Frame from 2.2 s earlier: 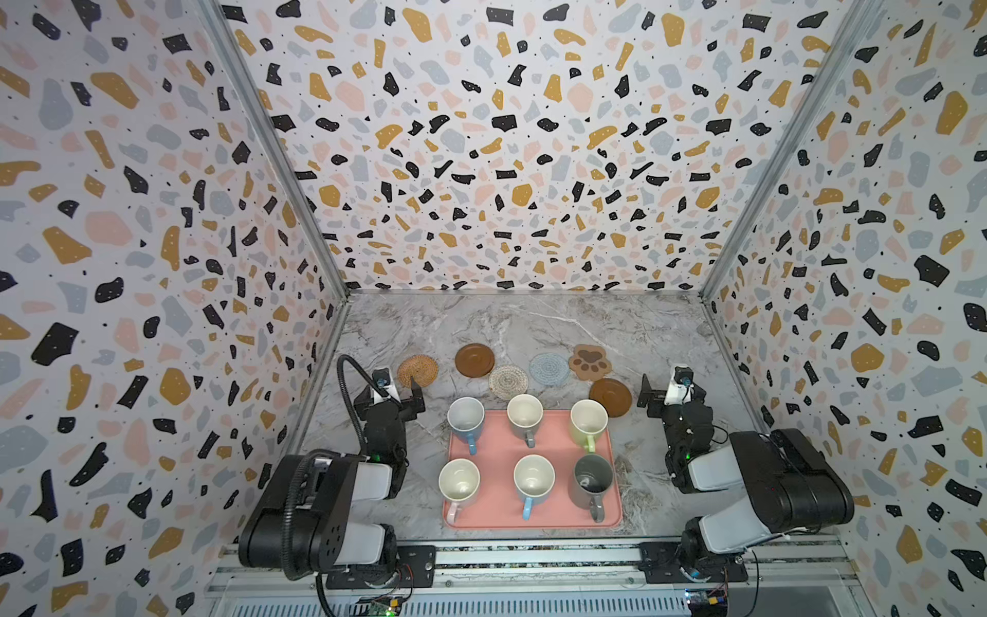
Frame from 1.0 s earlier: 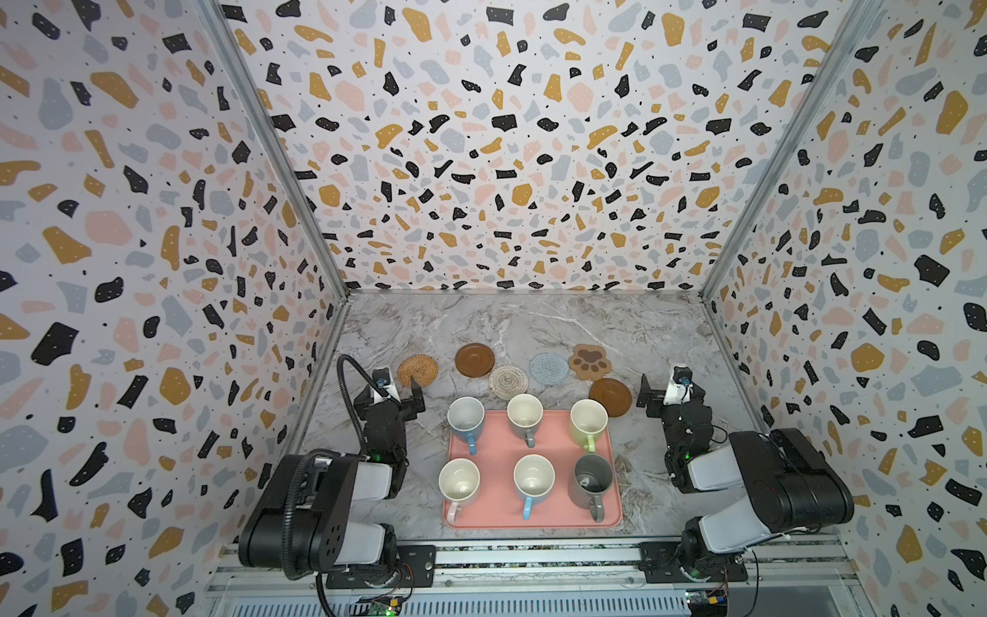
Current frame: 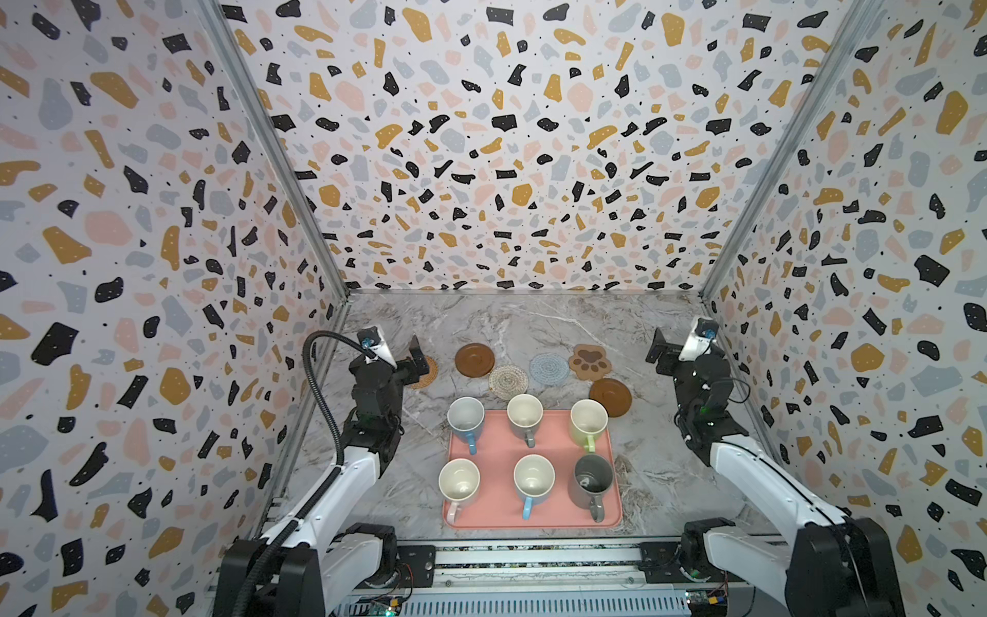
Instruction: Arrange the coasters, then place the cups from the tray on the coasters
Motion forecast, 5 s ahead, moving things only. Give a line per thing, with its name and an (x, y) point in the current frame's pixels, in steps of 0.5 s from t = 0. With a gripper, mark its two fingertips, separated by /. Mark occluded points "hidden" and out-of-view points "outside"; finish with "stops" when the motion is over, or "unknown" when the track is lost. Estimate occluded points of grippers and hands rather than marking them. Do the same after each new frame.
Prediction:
robot's left gripper: (376, 347)/(416, 338) (415, 345)/(454, 341) (445, 351)/(482, 351) (472, 348)/(506, 350) (478, 342)/(510, 341) (448, 339)/(480, 327) (426, 351)/(456, 332) (422, 364)/(451, 347) (423, 363)/(450, 345) (424, 355)/(451, 337) (427, 352)/(454, 334)
robot's right gripper: (661, 329)/(702, 338) (613, 354)/(648, 360) (581, 360)/(614, 362) (565, 357)/(597, 355) (558, 340)/(590, 337) (553, 325)/(581, 325) (559, 314)/(586, 316) (564, 324)/(590, 327) (561, 318)/(587, 322) stops

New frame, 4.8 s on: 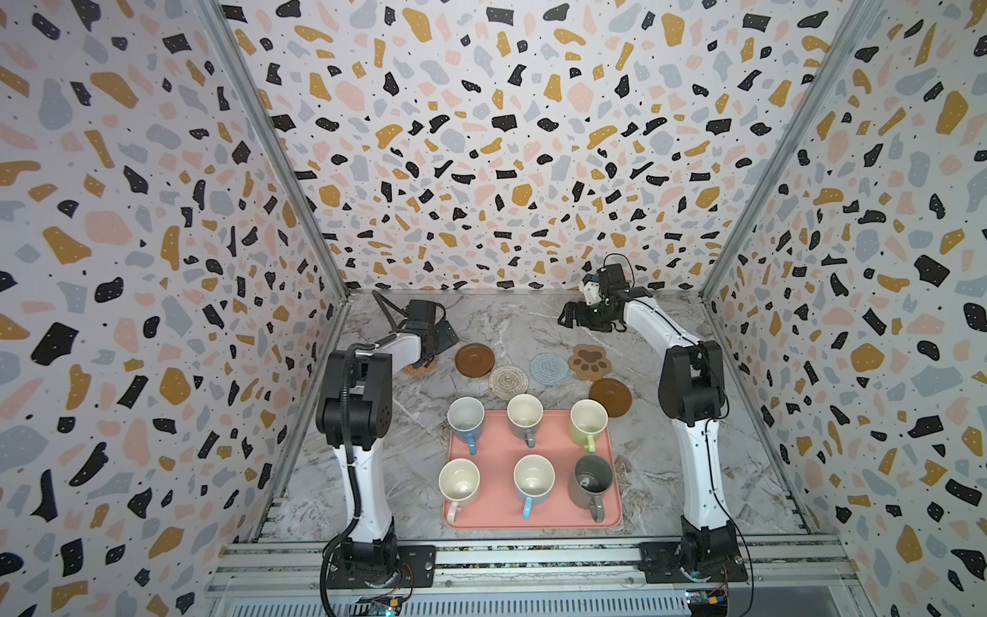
robot's left gripper: (426, 352)/(453, 335) (429, 350)/(456, 332) (467, 326)/(496, 312) (486, 353)/(515, 341) (472, 358)/(501, 346) (468, 357)/(497, 345) (464, 355)/(493, 343) (465, 353)/(494, 341) (473, 350)/(502, 338) (477, 350)/(506, 339) (453, 323)/(482, 307)
robot's right gripper: (559, 318)/(585, 323) (558, 317)/(584, 321) (557, 316)/(582, 319) (556, 318)/(581, 320) (555, 319)/(580, 321) (554, 319)/(579, 322) (554, 319)/(578, 321) (553, 318)/(577, 321) (553, 318)/(577, 321) (552, 319)/(576, 322) (521, 341)/(539, 338)

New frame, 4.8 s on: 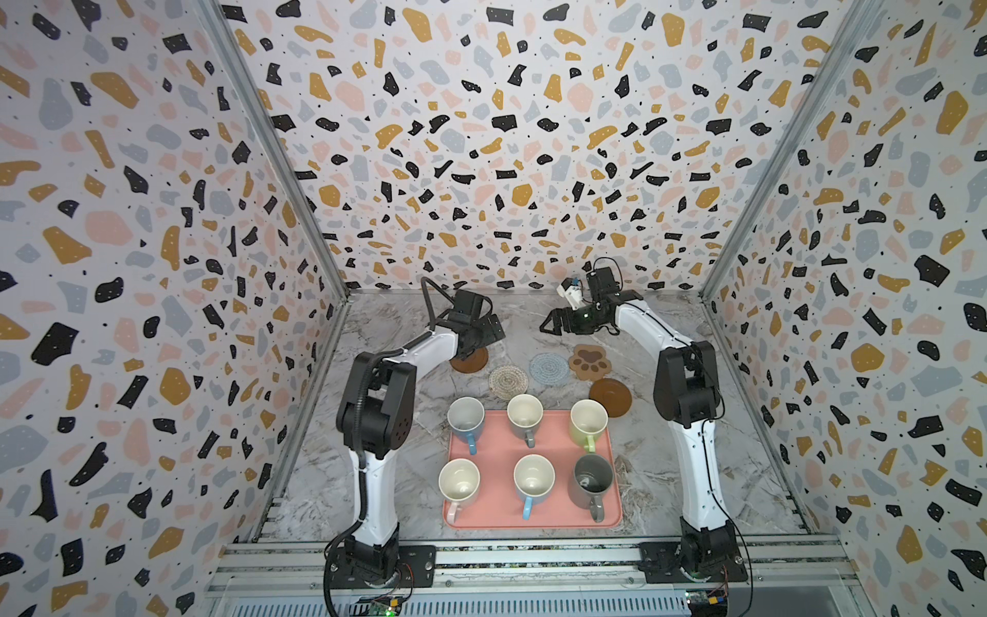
cream woven coaster: (507, 381) (507, 381) (507, 381) (515, 358) stops
robot's left gripper: (469, 341)/(498, 328) (427, 327)/(455, 307) stops
robot's right gripper: (539, 328)/(561, 327) (501, 360)/(517, 355) (493, 377)/(512, 371) (503, 348)/(527, 345) (499, 356)/(521, 350) (497, 363)/(519, 354) (499, 362)/(521, 354) (499, 359)/(521, 353) (498, 351)/(519, 349) (515, 335)/(538, 335) (528, 358)/(552, 359)

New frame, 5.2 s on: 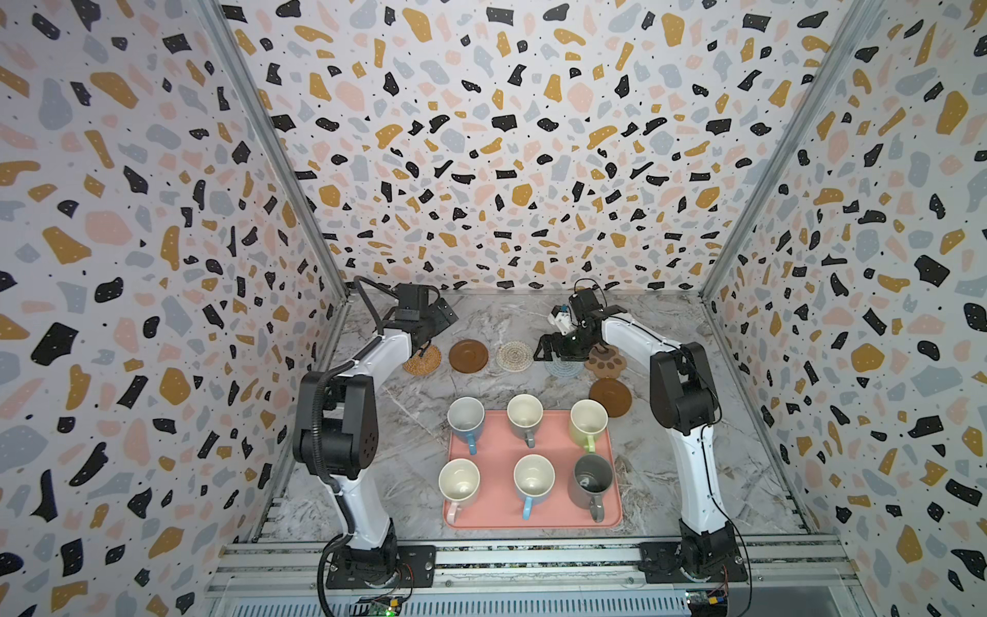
dark brown round coaster: (609, 396) (609, 396) (609, 396) (609, 396) (609, 396) (609, 396) (609, 396) (619, 396) (632, 396) (657, 389) (668, 371)
robot's right gripper: (536, 355)/(561, 356) (536, 352)/(561, 354) (530, 351)/(554, 353) (533, 350)/(558, 352) (532, 348)/(557, 351) (531, 339)/(556, 341) (562, 354)/(589, 359) (583, 384)/(608, 397) (597, 382)/(625, 394) (632, 369)/(662, 384) (643, 347)/(671, 363)

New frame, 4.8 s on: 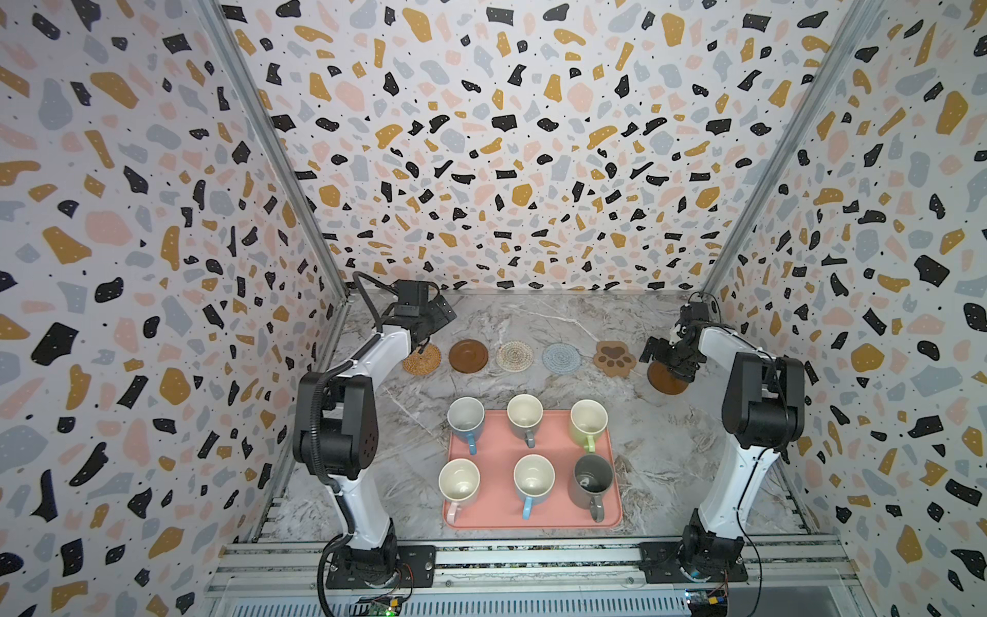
robot's right gripper: (643, 356)/(671, 371) (642, 343)/(669, 357) (638, 341)/(664, 357) (610, 317)/(629, 332) (598, 315)/(613, 333) (597, 318)/(613, 336) (597, 320)/(613, 337) (597, 321)/(612, 338) (597, 322)/(612, 340) (600, 310)/(613, 330) (602, 317)/(616, 337)

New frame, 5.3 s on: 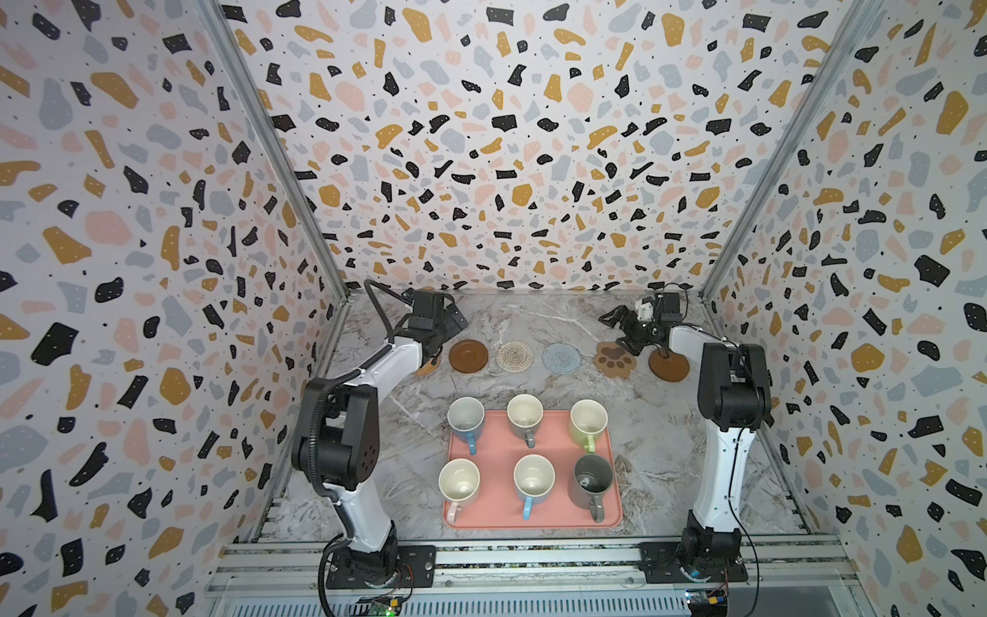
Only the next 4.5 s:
robot's right gripper: (603, 317)/(617, 337) (604, 315)/(617, 336) (604, 316)/(617, 336) (604, 316)/(617, 337) (604, 318)/(618, 338) (603, 319)/(617, 340) (604, 317)/(618, 339) (641, 313)/(659, 335) (653, 328)/(673, 349) (642, 337)/(662, 358)

